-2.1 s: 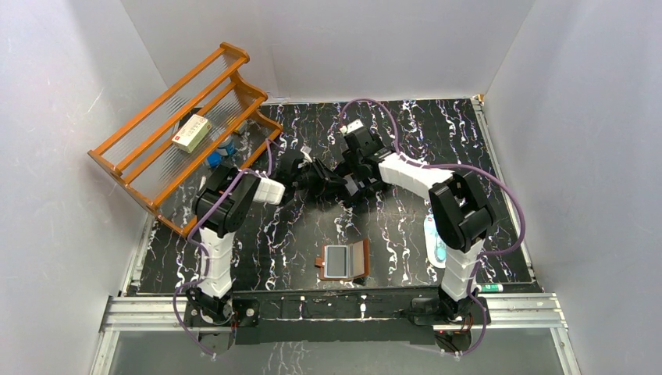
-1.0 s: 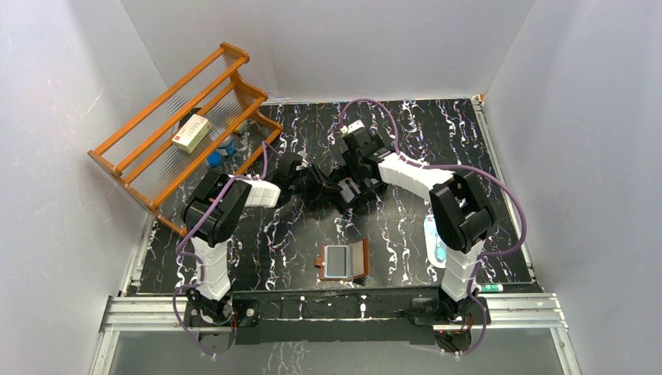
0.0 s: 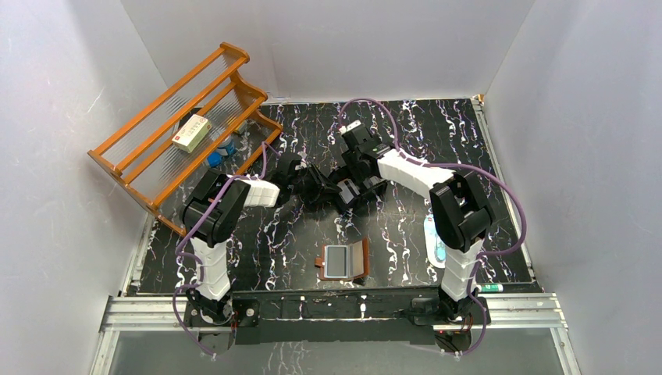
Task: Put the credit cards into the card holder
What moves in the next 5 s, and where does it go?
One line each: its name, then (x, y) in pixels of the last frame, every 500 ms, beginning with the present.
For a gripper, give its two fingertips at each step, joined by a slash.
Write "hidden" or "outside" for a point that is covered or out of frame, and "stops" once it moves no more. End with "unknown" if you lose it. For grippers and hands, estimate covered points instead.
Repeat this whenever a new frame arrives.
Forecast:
robot's right gripper: (364, 174)/(384, 163) (362, 173)/(375, 165) (360, 174)/(373, 166) (364, 176)/(375, 168) (364, 173)/(371, 169) (364, 173)/(369, 169) (363, 172)/(364, 171) (361, 172)/(361, 172) (361, 165)/(362, 164) (362, 171)/(365, 170) (366, 167)/(366, 167)

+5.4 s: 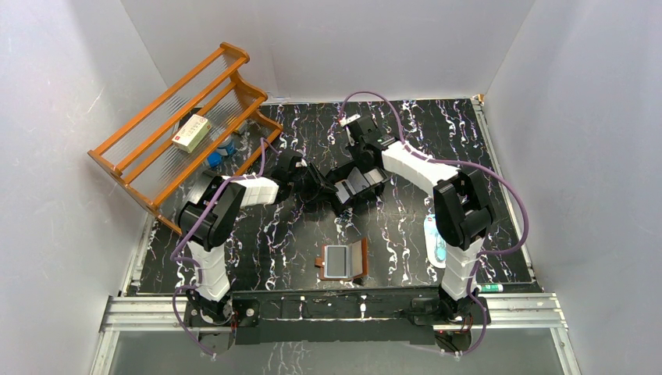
silver credit card: (358, 180) (358, 183) (359, 184) (359, 184) (359, 183) (361, 177) (364, 164) (352, 179) (339, 195) (327, 212) (331, 239)
robot's left gripper: (332, 195)/(336, 191) (332, 195)/(336, 191) (332, 195)/(336, 191) (332, 195)/(336, 191) (332, 195)/(336, 191) (327, 198)/(332, 192) (323, 179)/(331, 172) (334, 177)/(338, 170) (337, 172)/(337, 172) (329, 191)/(329, 191) (323, 229)/(323, 229)
robot's right gripper: (365, 167)/(367, 166) (353, 172)/(372, 162) (359, 172)/(370, 165) (364, 165)/(366, 164) (360, 166)/(360, 166) (356, 160)/(356, 160) (367, 156)/(367, 156) (354, 164)/(354, 164) (352, 163)/(352, 163) (351, 190)/(360, 196) (346, 245)/(349, 245)

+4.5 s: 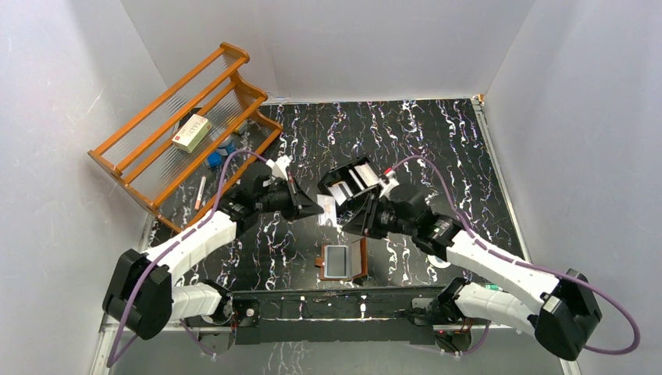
silver credit card: (327, 210) (330, 238) (337, 254) (342, 259) (343, 260) (345, 261) (350, 262) (354, 261) stops
robot's left gripper: (323, 210)/(323, 210) (329, 240)/(329, 240) (335, 252)/(335, 252) (342, 259)/(342, 259) (338, 258)/(338, 258) (341, 261)/(341, 261) (347, 261)/(347, 261) (346, 260)/(351, 258) (344, 260)/(348, 259) (352, 262)/(356, 261) (349, 261)/(355, 260)
robot's right gripper: (343, 228)/(348, 229) (355, 250)/(358, 250) (363, 256)/(366, 256) (360, 255)/(363, 255) (361, 255)/(364, 256) (361, 255)/(364, 256) (361, 255)/(364, 256) (373, 259)/(382, 261) stops

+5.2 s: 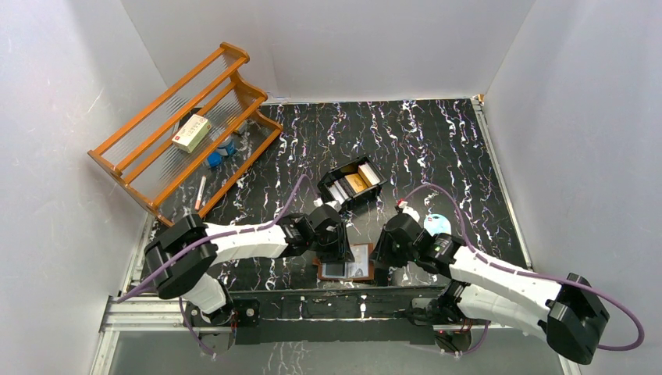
robot's left gripper: (346, 261)/(353, 260) (321, 245)/(330, 244) (313, 257)/(323, 254) (329, 259)/(334, 257) (335, 255)/(335, 255) (336, 255)/(337, 254) (338, 255)/(338, 255) (337, 257)/(339, 256) (339, 257)/(339, 257) (332, 251)/(333, 251) (330, 253)/(330, 253)
robot's right gripper: (370, 257)/(378, 259) (355, 244)/(363, 245) (356, 254)/(362, 254) (358, 256)/(363, 257) (357, 256)/(363, 256) (357, 255)/(362, 256) (356, 255)/(361, 256) (354, 255)/(360, 256) (353, 255)/(363, 256) (344, 250)/(360, 253) (331, 247)/(349, 250)

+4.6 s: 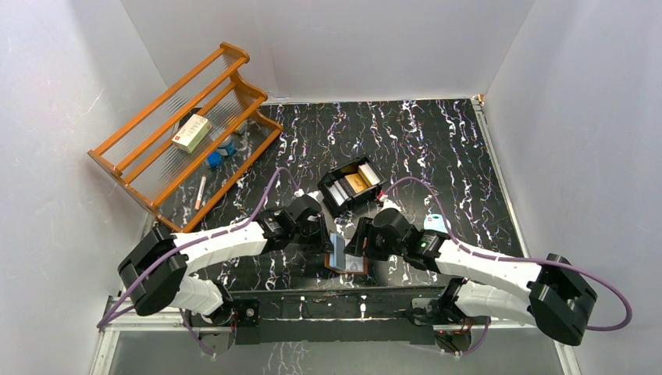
brown leather card holder: (346, 257) (345, 257) (344, 258) (341, 257) (341, 256) (343, 249) (343, 245) (339, 249) (336, 253) (332, 254) (329, 254)
silver credit card: (354, 261) (352, 262) (351, 262) (349, 261) (348, 260) (348, 252) (349, 246) hidden hidden hidden hidden
robot's left gripper: (333, 250)/(334, 250) (330, 253)/(330, 253) (330, 253)/(330, 253) (328, 254)/(328, 254) (330, 247)/(330, 247) (328, 249)/(329, 249) (329, 242)/(329, 242) (327, 249)/(328, 249) (318, 248)/(325, 247) (313, 247)/(316, 246) (309, 251)/(310, 251)
robot's right gripper: (345, 250)/(361, 253) (332, 247)/(349, 250) (333, 250)/(350, 252) (350, 248)/(366, 249) (332, 246)/(349, 249) (346, 247)/(363, 249) (339, 242)/(356, 245) (347, 235)/(368, 236) (351, 191)/(381, 189) (356, 171)/(372, 167) (359, 176)/(371, 170)

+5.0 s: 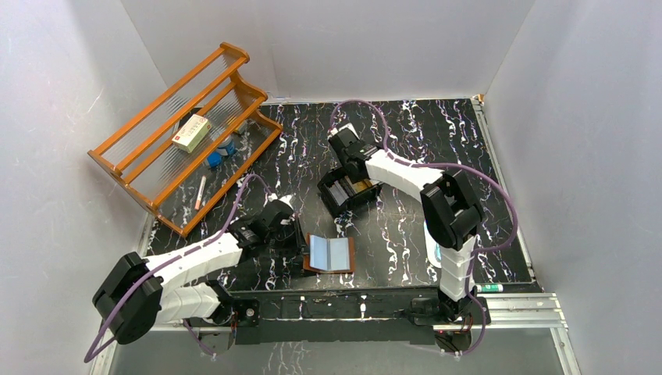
gold credit card: (358, 184) (360, 183) (363, 182) (364, 181) (365, 179) (364, 178) (355, 188) (346, 240) (343, 253) (344, 256) (344, 258)
robot's right gripper: (361, 175)/(372, 169) (366, 174)/(375, 168) (371, 171)/(376, 168) (372, 169)/(376, 167) (372, 167)/(373, 166) (363, 165)/(363, 165) (359, 171)/(359, 171) (350, 226)/(350, 226) (347, 246)/(347, 246) (348, 252)/(348, 252) (346, 254)/(346, 254)

